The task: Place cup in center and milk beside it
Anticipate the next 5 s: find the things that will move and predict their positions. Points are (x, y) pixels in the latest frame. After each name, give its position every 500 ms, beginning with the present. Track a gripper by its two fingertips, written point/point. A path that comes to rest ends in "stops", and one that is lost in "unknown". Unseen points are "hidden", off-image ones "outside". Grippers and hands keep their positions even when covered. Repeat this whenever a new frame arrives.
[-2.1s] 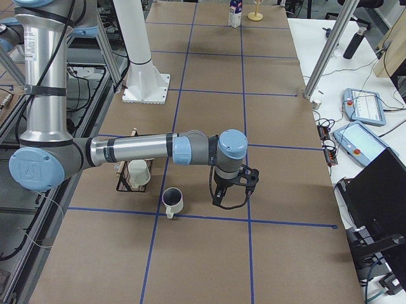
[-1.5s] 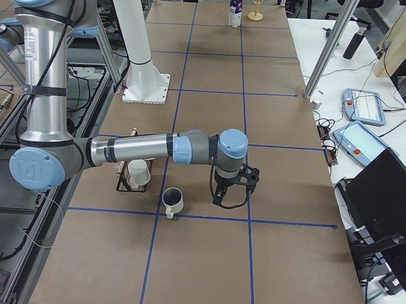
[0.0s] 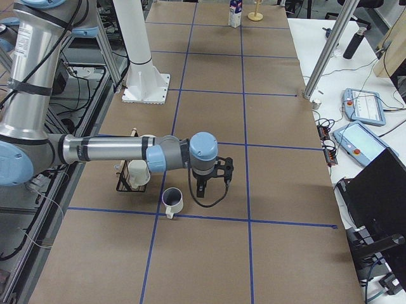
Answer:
white mug with dark interior: (173, 201) (173, 201) (173, 201) (173, 201) (172, 202) (171, 202) (171, 202) (171, 200) (193, 182) (231, 152) (264, 122)
robot's right gripper: (203, 172)/(201, 193) (182, 189)/(184, 210) (185, 195)/(189, 215) (182, 193)/(188, 213) (176, 194)/(183, 213) (172, 195)/(180, 214) (171, 198)/(178, 216) (174, 206)/(175, 208) (188, 199)/(188, 200) (237, 172)/(237, 173) (267, 123)/(268, 124)

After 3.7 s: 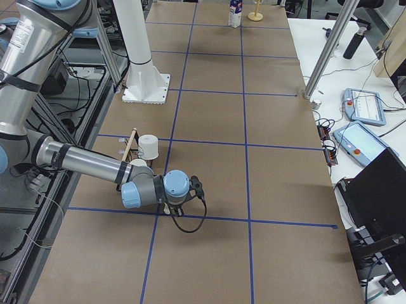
white mug with dark interior: (171, 199) (209, 169) (247, 139) (259, 111) (250, 87) (245, 86) (241, 89) stops
robot's right gripper: (175, 204)/(175, 205) (207, 192)/(207, 193) (256, 151)/(257, 152) (265, 105)/(265, 105) (252, 87)/(252, 87) (240, 86)/(240, 87) (240, 87)/(241, 88) (250, 73)/(250, 85) (260, 87)/(260, 101) (257, 97)/(258, 112) (255, 97)/(257, 113)

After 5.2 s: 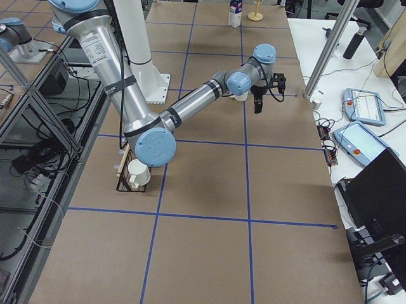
blue and white milk carton: (235, 13) (235, 13) (235, 13) (235, 13) (235, 13) (235, 13) (238, 14) (243, 16) (250, 21) (247, 38) (244, 55)
robot's left gripper: outside/(233, 3) outside/(233, 4) outside/(233, 4) (238, 1)/(235, 5) (238, 2)/(234, 6) (237, 4)/(234, 7) (239, 5)/(237, 8) (247, 4)/(245, 6) (253, 9)/(252, 11) (251, 31)/(251, 33) (250, 47)/(251, 50)

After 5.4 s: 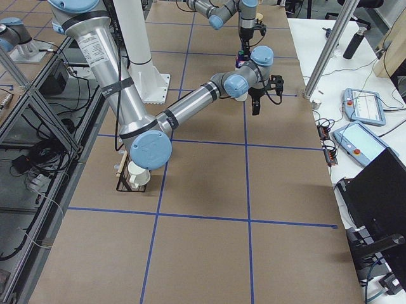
blue and white milk carton: (242, 67) (240, 71) (238, 75) stops
robot's left gripper: (246, 56)/(247, 59) (242, 60)/(243, 63) (240, 62)/(242, 66) (240, 56)/(243, 62) (239, 35)/(243, 38) (238, 15)/(242, 19) (231, 3)/(232, 8) (226, 1)/(226, 7) (226, 0)/(226, 6) outside/(226, 3) outside
robot's right gripper: (253, 99)/(254, 114) (253, 100)/(254, 115) (253, 101)/(254, 116) (254, 104)/(255, 119) (255, 113)/(255, 129) (253, 147)/(254, 164) (249, 175)/(248, 195) (243, 186)/(241, 207) (245, 190)/(244, 212) (244, 180)/(241, 202) (243, 179)/(240, 201)

